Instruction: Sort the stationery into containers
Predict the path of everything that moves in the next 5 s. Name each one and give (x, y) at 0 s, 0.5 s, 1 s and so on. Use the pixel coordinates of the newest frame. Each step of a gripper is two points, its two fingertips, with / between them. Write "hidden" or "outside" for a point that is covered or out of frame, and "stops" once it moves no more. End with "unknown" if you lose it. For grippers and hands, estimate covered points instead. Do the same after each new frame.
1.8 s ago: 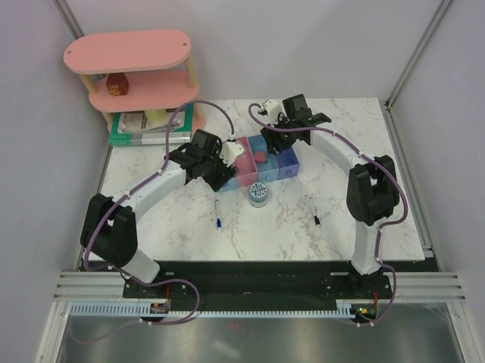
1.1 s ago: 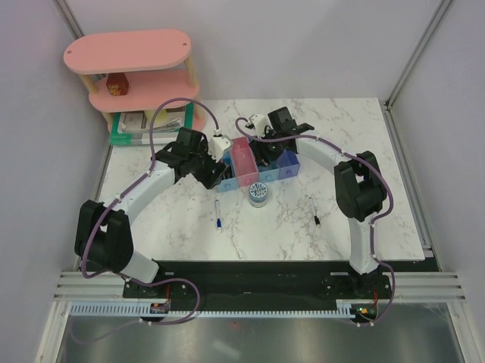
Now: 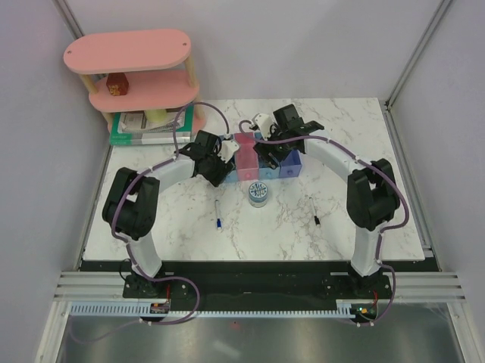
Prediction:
round blue patterned tub: (258, 194) (258, 194) (258, 194) (258, 194) (258, 194) hidden (291, 129) (291, 135) (290, 142) (290, 146) (290, 147)
robot's left gripper: (211, 168)/(223, 181) (211, 156)/(224, 169) (197, 156)/(212, 170) (187, 165)/(202, 178) (185, 169)/(201, 182) (186, 169)/(202, 182) (187, 169)/(202, 182) (187, 170)/(202, 183) (193, 172)/(207, 185) (196, 187)/(210, 199) (201, 193)/(215, 205)
robot's right gripper: (266, 165)/(276, 152) (271, 188)/(278, 173) (259, 201)/(266, 184) (252, 201)/(260, 184) (254, 200)/(260, 186) (259, 172)/(268, 156) (283, 130)/(296, 118) (282, 135)/(295, 125) (283, 145)/(295, 135) (283, 148)/(296, 137) (284, 151)/(300, 139)

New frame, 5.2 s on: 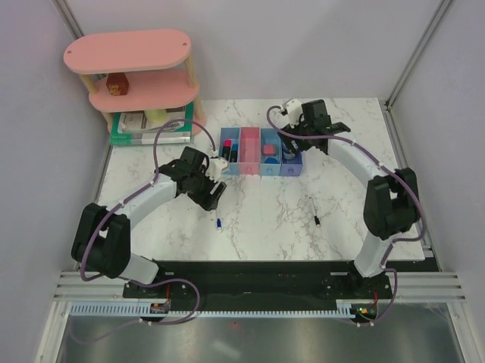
white pen with blue cap: (217, 215) (217, 215) (217, 214) (214, 213) (213, 213) (222, 172) (234, 134) (248, 143) (249, 148) (250, 150) (252, 154)
white pen with black cap: (314, 211) (314, 211) (314, 211) (315, 211) (315, 210) hidden hidden hidden hidden hidden (277, 126)
robot's left gripper: (203, 195)/(216, 207) (203, 205)/(217, 215) (210, 207)/(224, 217) (213, 208)/(218, 211) (218, 210)/(218, 210) (238, 193)/(238, 193) (230, 124)/(230, 124) (256, 137)/(256, 137) (253, 143)/(253, 143) (246, 143)/(257, 147) (227, 131)/(240, 137)
robot's right gripper: (289, 150)/(305, 137) (305, 202)/(322, 187) (309, 218)/(323, 204) (313, 218)/(320, 211) (316, 213)/(316, 213) (313, 193)/(313, 193) (307, 161)/(307, 161) (302, 155)/(303, 155) (296, 139)/(297, 139) (293, 135)/(293, 135) (278, 130)/(278, 130)

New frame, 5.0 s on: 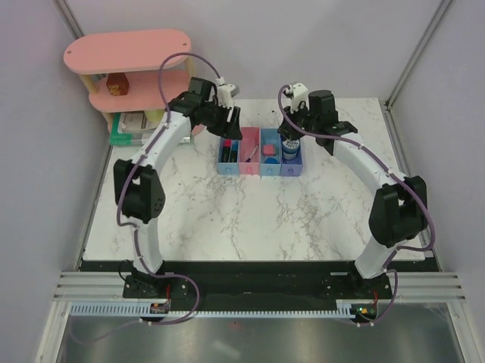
four-compartment pastel organizer: (260, 151) (260, 151) (260, 151) (260, 151) (260, 151) (260, 151) (261, 152) (261, 154) (260, 157) (259, 159) (257, 162)
white pen with blue cap: (252, 154) (252, 154) (252, 154) (252, 154) (252, 154) (252, 154) (253, 155) (253, 156) (252, 159) (250, 162) (249, 165)
white pen with black cap: (278, 126) (261, 134) (249, 145) (249, 149) (249, 151) (250, 151) (251, 152) (252, 154) (250, 157) (249, 159) (247, 162)
black highlighter with pink cap: (226, 150) (226, 150) (226, 150) (226, 150) (226, 150) (226, 150) (227, 150) (228, 150) (226, 155) (225, 159) (222, 165)
black highlighter with blue cap: (234, 153) (234, 153) (234, 153) (234, 153) (234, 153) (234, 153) (235, 152) (235, 153) (234, 157) (232, 162) (230, 167)
pink eraser: (269, 150) (269, 150) (269, 150) (269, 150) (269, 150) (269, 150) (270, 152) (271, 153) (269, 155) (268, 157) (265, 159)
blue eraser: (271, 161) (271, 161) (271, 161) (271, 161) (271, 161) (271, 161) (271, 163) (272, 165) (271, 167) (270, 169) (269, 171)
robot's left gripper: (229, 133)/(242, 138) (210, 151)/(224, 160) (208, 154)/(222, 163) (210, 153)/(223, 162) (230, 144)/(242, 153) (234, 144)/(245, 152) (239, 151)/(246, 156) (242, 152)/(245, 154) (241, 157)/(243, 159) (239, 161)/(242, 163) (234, 165)/(250, 176)
robot's right gripper: (279, 130)/(279, 130) (253, 136)/(253, 135) (249, 145)/(251, 144) (249, 144)/(257, 140) (275, 131)/(284, 126) (309, 133)/(316, 130) (312, 146)/(318, 143) (307, 150)/(312, 147) (304, 150)/(309, 148) (302, 151)/(307, 149) (297, 152)/(309, 146)

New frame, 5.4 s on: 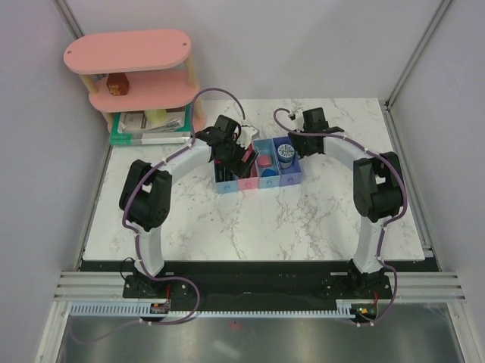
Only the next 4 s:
robot's left gripper: (234, 164)/(250, 176) (233, 161)/(247, 174) (233, 159)/(247, 172) (233, 159)/(248, 171) (235, 160)/(249, 172) (238, 162)/(252, 174) (237, 162)/(252, 174) (229, 148)/(245, 159) (198, 126)/(220, 141)
robot's right gripper: (298, 155)/(310, 149) (300, 170)/(312, 164) (299, 174)/(310, 168) (300, 170)/(311, 163) (302, 167)/(314, 161) (305, 164)/(317, 158) (304, 163)/(317, 157) (307, 158)/(327, 149) (316, 146)/(339, 134)

